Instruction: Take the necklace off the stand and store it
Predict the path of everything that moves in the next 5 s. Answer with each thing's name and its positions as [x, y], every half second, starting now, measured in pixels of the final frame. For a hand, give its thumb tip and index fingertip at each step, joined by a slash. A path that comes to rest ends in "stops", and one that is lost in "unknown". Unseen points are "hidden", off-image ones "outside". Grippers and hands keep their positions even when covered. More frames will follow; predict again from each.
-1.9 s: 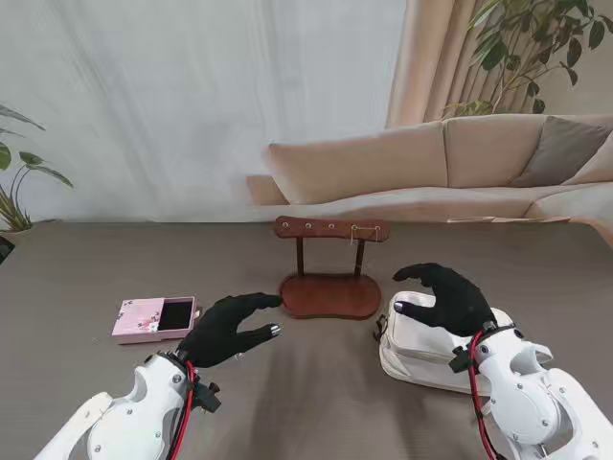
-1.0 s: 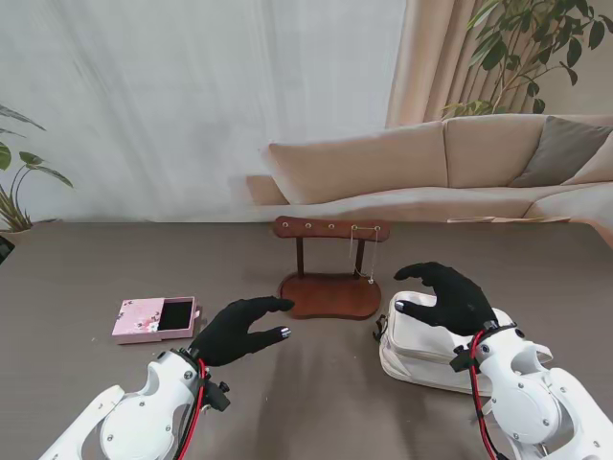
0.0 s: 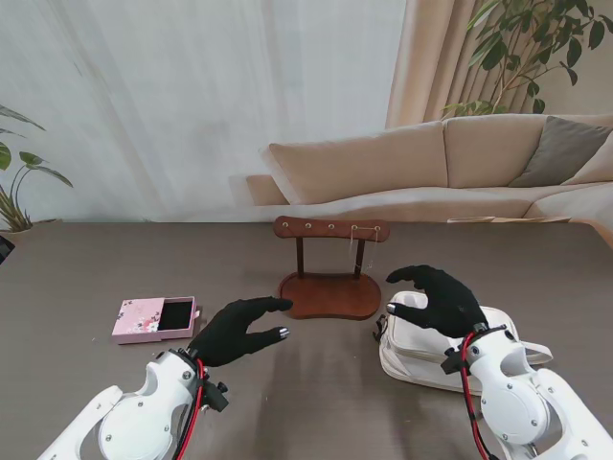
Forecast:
left hand: [287, 333]/[292, 304] [286, 333]/[291, 305] [287, 334]/[293, 306] [290, 335]/[295, 307] [291, 335]/[298, 307] [293, 336]/[299, 308] [295, 337]/[301, 310] [296, 338]/[302, 311] [297, 339]/[303, 313] stops
right hand: [388, 308]/[386, 280] [378, 277]/[386, 258] [371, 256]/[387, 248] [361, 257]/[384, 252] [355, 255]/[379, 251] [352, 253]/[367, 253] [355, 254]/[363, 254] [358, 253]/[364, 251] [364, 245]/[369, 242] [370, 235]/[375, 232] [364, 227]/[369, 225]

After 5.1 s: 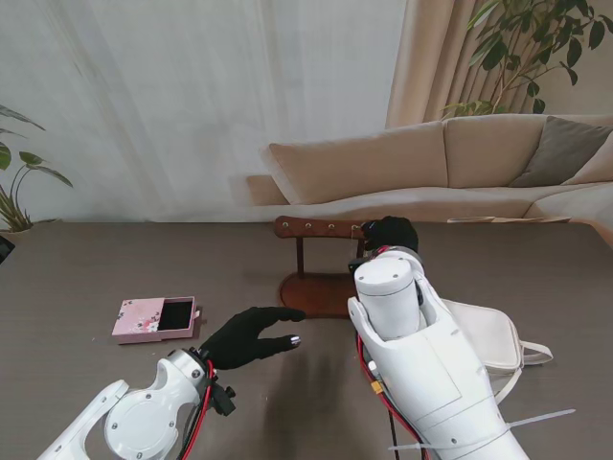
thin silver necklace: [360, 240] hidden hidden hidden [340, 287] [337, 295] [338, 301] [334, 308] [336, 310] stops
left hand: [299, 340]/[306, 315] [297, 340]/[304, 314] [286, 339]/[292, 312] [266, 335]/[271, 307] [247, 332]/[251, 303] [191, 336]/[194, 287] [158, 348]/[163, 291] [147, 351]/[151, 294] stops
right hand: [362, 226]/[367, 224] [350, 218]/[354, 215] [345, 222]/[349, 222] [343, 236]/[346, 240] [341, 249]/[344, 257] [337, 264]/[339, 272] [337, 270]/[339, 278] [335, 276]/[338, 284] [335, 279]/[338, 287] stops

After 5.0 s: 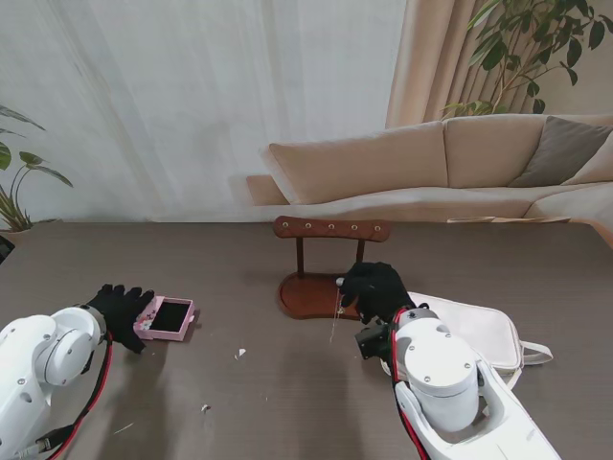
thin silver necklace: [337, 312] [340, 312] [340, 312] [337, 315] [337, 315] [339, 314] [340, 313] [340, 311] [333, 306] [322, 298] [301, 292]
pink floral jewelry box: [151, 317] [153, 319] [153, 319] [154, 319] [155, 319] [157, 317] [161, 322] [172, 332] [197, 331] [233, 321] [257, 323]
left hand: [143, 350]/[153, 293] [139, 347]/[153, 292] [142, 344]/[157, 290] [144, 347]/[156, 292] [150, 345]/[157, 293] [154, 345]/[160, 289] [159, 351]/[159, 294] [170, 362]/[174, 303] [191, 362]/[200, 300] [220, 355]/[235, 289] [241, 356]/[260, 291]
right hand: [338, 281]/[341, 289] [337, 283]/[340, 291] [338, 284]/[341, 292] [338, 285]/[341, 292] [338, 285]/[341, 292] [338, 286]/[341, 293] [338, 286]/[341, 293] [338, 284]/[341, 291] [331, 276]/[334, 284] [318, 265]/[321, 273] [297, 261]/[300, 269]

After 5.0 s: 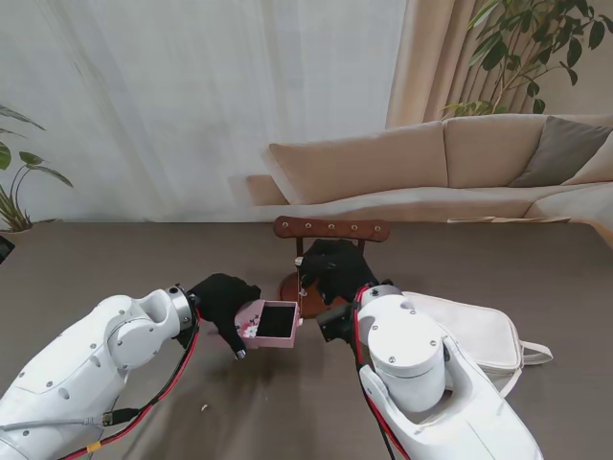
thin silver necklace: [301, 292] [290, 297] [293, 304] [295, 317] [296, 314] [294, 312] [291, 309] [288, 309] [290, 307] [292, 304] [294, 302]
pink floral jewelry box: [257, 323] [263, 327] [269, 325] [274, 321] [275, 318] [273, 315] [269, 311] [269, 309] [270, 308] [272, 306] [274, 303]
left hand: [241, 356]/[260, 291] [249, 359]/[269, 295] [254, 358]/[274, 291] [259, 356]/[278, 287] [260, 353]/[279, 284] [259, 349]/[278, 280] [256, 346]/[274, 277] [257, 343]/[274, 275] [257, 343]/[274, 275] [256, 342]/[272, 272] [259, 339]/[274, 269]
right hand: [297, 261]/[300, 269] [287, 261]/[290, 269] [287, 271]/[290, 279] [290, 289]/[295, 297] [291, 293]/[298, 300] [285, 293]/[293, 285] [291, 300]/[290, 288] [296, 310]/[292, 292] [295, 297]/[294, 286] [319, 288]/[318, 272] [322, 302]/[323, 283]

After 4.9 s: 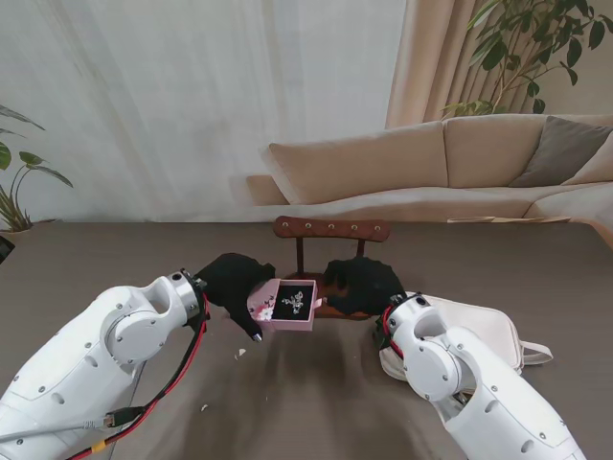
pink floral jewelry box: [274, 304] [274, 302] [267, 300] [260, 300] [259, 300] [256, 302] [254, 306] [253, 310] [252, 314] stops
left hand: [259, 339]/[274, 269] [261, 337]/[276, 267] [265, 336]/[277, 266] [266, 335]/[277, 265] [265, 336]/[275, 264] [263, 340]/[273, 268] [260, 344]/[271, 272] [259, 348]/[270, 276] [259, 351]/[270, 278] stops
right hand: [324, 301]/[325, 282] [316, 306]/[317, 288] [301, 307]/[303, 289] [288, 307]/[291, 291] [292, 305]/[293, 290] [326, 297]/[326, 279] [382, 319]/[380, 292] [433, 348]/[427, 310] [454, 366]/[444, 319] [466, 379]/[452, 313] [466, 387]/[451, 313]

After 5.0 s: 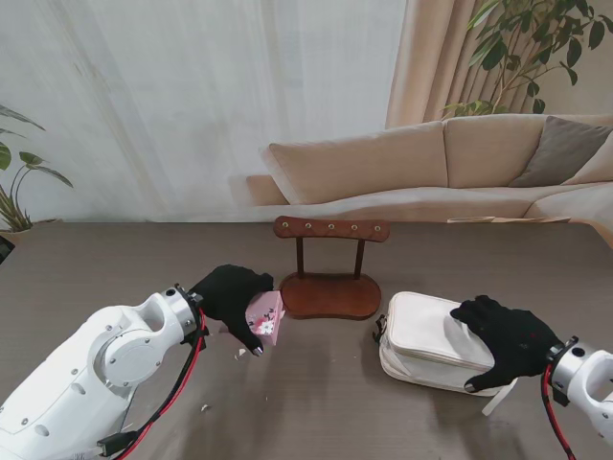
pink floral jewelry box: [253, 316] [253, 317] [252, 318] [249, 318] [243, 317] [236, 317] [225, 317] [214, 318] [210, 318] [213, 319] [215, 320]
white zippered bag: [450, 344] [450, 345] [448, 345] [441, 342] [427, 340] [401, 344] [364, 351] [338, 351] [322, 350] stops
left hand: [260, 353]/[273, 281] [259, 354]/[273, 282] [258, 356]/[271, 283] [255, 355]/[268, 282] [250, 355]/[262, 282] [244, 356]/[254, 282] [235, 356]/[244, 282] [224, 356]/[232, 282] [220, 356]/[227, 283] [223, 356]/[231, 282] [224, 358]/[233, 284]
right hand: [466, 387]/[451, 313] [462, 378]/[441, 314] [450, 366]/[436, 318] [439, 357]/[426, 314] [419, 347]/[407, 320] [392, 348]/[381, 326] [355, 353]/[345, 330] [327, 352]/[317, 328] [312, 353]/[300, 328] [323, 357]/[310, 336] [329, 349]/[318, 331]

